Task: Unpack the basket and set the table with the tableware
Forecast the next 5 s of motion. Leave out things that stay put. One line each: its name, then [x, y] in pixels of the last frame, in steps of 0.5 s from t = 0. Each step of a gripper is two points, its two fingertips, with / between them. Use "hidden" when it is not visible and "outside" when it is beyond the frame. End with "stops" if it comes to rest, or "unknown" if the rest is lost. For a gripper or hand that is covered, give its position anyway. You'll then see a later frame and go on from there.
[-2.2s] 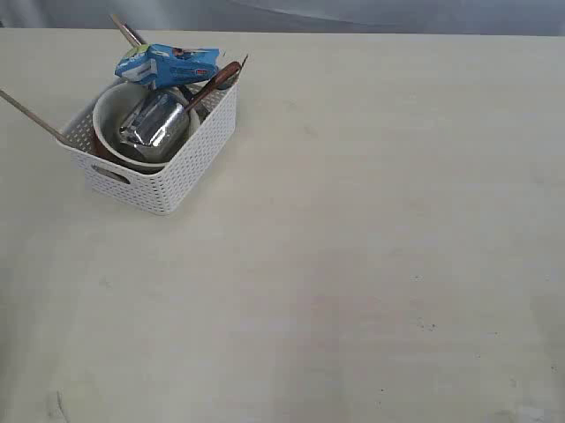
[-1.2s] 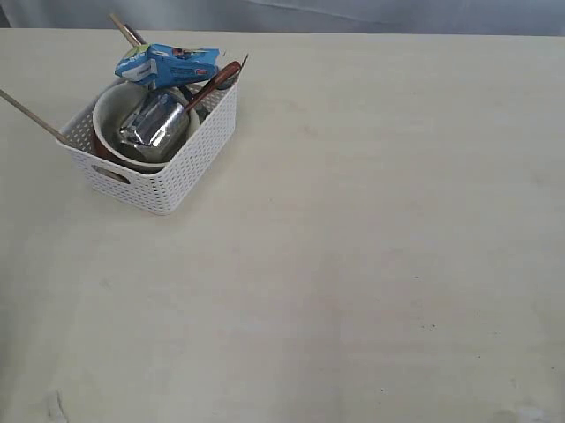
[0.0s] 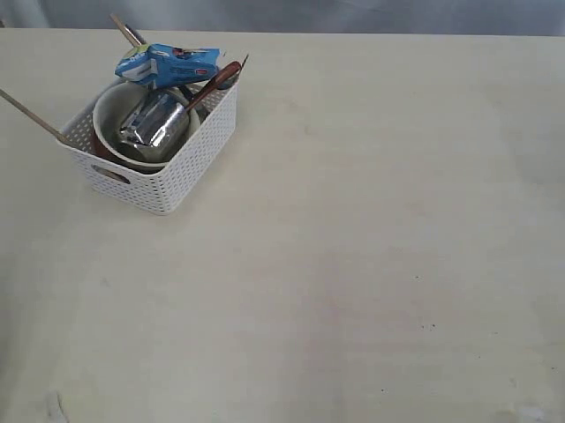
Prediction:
blue chip bag: [167, 65] [167, 65] [167, 65] [167, 65] [167, 65] [167, 65] [166, 65] [165, 53] [226, 2] [475, 22] [456, 102]
robot's right gripper: outside outside [442, 75]/[442, 75] [227, 35]/outside [164, 87]/[178, 22] [167, 90]/[178, 42] [171, 74]/[175, 59] [171, 60]/[171, 60] outside [497, 3]/[497, 2] [461, 97]/[461, 97]

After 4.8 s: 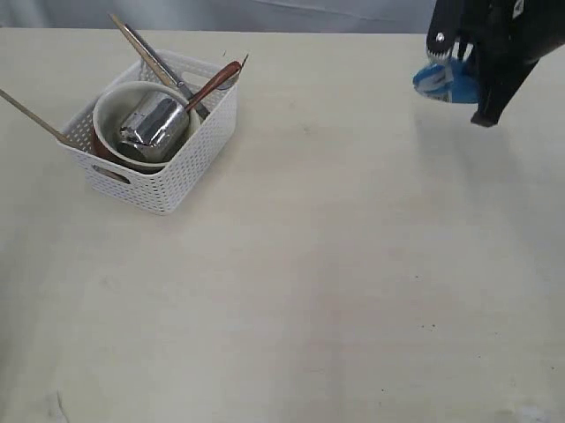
blue chip bag: [463, 83] [444, 130] [436, 139] [438, 139] [438, 139] [436, 148] stops
robot's right gripper: [470, 75]/[471, 74] [454, 124]/[455, 117] [460, 112]/[467, 76] [453, 56]/[453, 55] [449, 65]/[449, 65] [434, 140]/[434, 140] [438, 96]/[438, 96] [378, 5]/[378, 5] [240, 21]/[240, 21] [198, 30]/[242, 49] [180, 44]/[220, 73]

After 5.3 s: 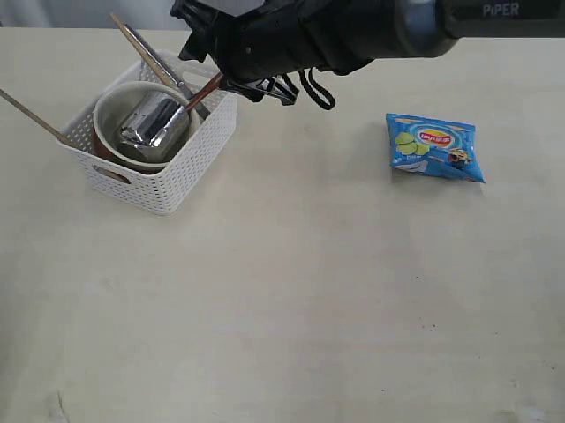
red-brown wooden spoon: [200, 97] [200, 97] [200, 97] [200, 97] [200, 97] hidden hidden hidden hidden hidden [227, 59]
robot's right gripper: [181, 52]/[220, 81] [185, 45]/[223, 75] [171, 47]/[210, 77] [167, 74]/[212, 89] [215, 95]/[209, 50] [201, 117]/[180, 78] [203, 107]/[182, 74] [206, 101]/[187, 71] [203, 98]/[197, 88] [215, 77]/[206, 68] [235, 22]/[226, 12]

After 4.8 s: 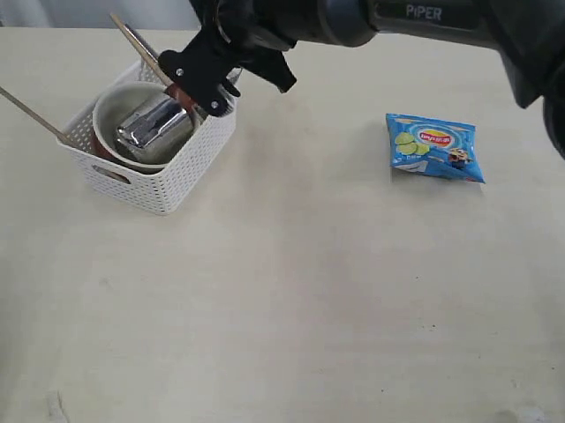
red-brown wooden spoon: [206, 73] [260, 38] [313, 3] [354, 66] [389, 132] [402, 207] [412, 266] [416, 281] [414, 285] stops
robot's right gripper: [232, 45]/[224, 36] outside outside [559, 144]/[547, 132] [398, 100]/[386, 97] [405, 214]/[393, 213] [412, 240]/[400, 238] [410, 253]/[398, 252] [405, 229]/[375, 225] outside outside

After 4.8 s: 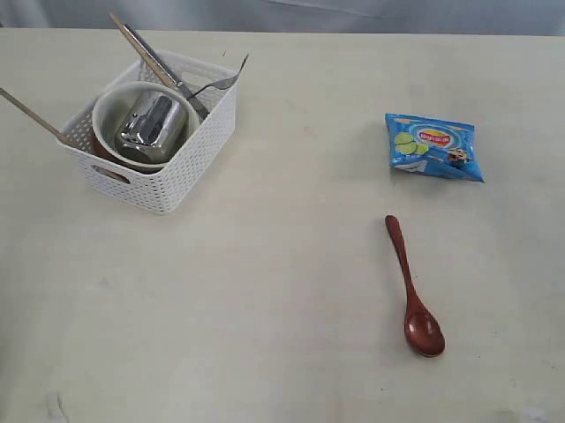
wooden chopstick: [53, 131] [53, 131] [53, 131] [53, 131] [53, 131] [53, 131] [56, 130] [58, 124] [41, 120] [36, 118] [31, 117]
white perforated basket: [150, 132] [150, 132] [150, 132] [150, 132] [150, 132] [150, 132] [150, 132] [148, 133] [136, 139] stops
shiny steel cup: [152, 126] [152, 126] [152, 126] [152, 126] [152, 126] [152, 126] [151, 126] [146, 128] [127, 133] stops
white bowl: [146, 124] [146, 124] [146, 124] [146, 124] [146, 124] [146, 124] [145, 124] [140, 126] [121, 130] stops
robot's left gripper: outside outside outside outside outside outside/[49, 77] [3, 101]/[58, 79] [23, 81]/[32, 76] [0, 35]/[3, 34] outside outside
robot's right gripper: outside [340, 5]/outside [348, 43]/[373, 30] [350, 44]/[374, 31] [350, 43]/[374, 30] [349, 39]/[373, 26] [348, 39]/[373, 26] [348, 39]/[372, 26] [349, 34]/[374, 22] [347, 33]/[372, 21] [342, 33]/[367, 23]

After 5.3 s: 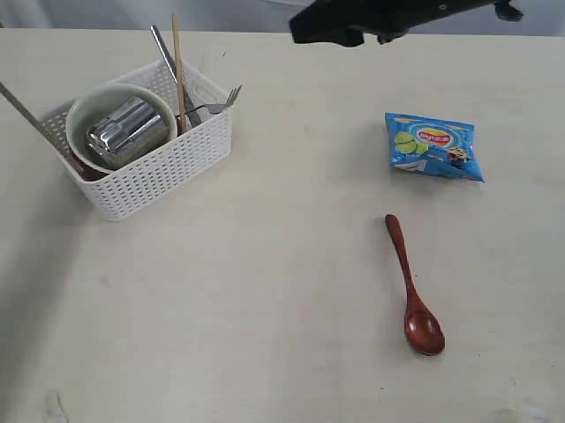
wooden chopstick: [28, 116] [112, 106] [150, 113] [159, 113] [157, 115] [311, 127] [435, 212] [449, 268] [444, 279] [436, 283] [433, 282]
robot's left gripper: outside outside [121, 5]/[124, 4] [123, 2]/[126, 0] [123, 2]/[126, 0] [96, 11]/outside [87, 24]/[151, 18] [86, 24]/[151, 18] [86, 24]/[151, 18] [86, 28]/[151, 22] [93, 3]/[159, 1]
robot's right gripper: [285, 32]/[312, 23] [156, 72]/[191, 47] [137, 84]/[176, 57] [135, 98]/[174, 76] [131, 100]/[136, 97] [304, 94]/[309, 94] [423, 192]/[428, 193] [438, 263]/[444, 264] [441, 267]/[446, 268] [428, 261]/[461, 268] [425, 167]/[458, 173]

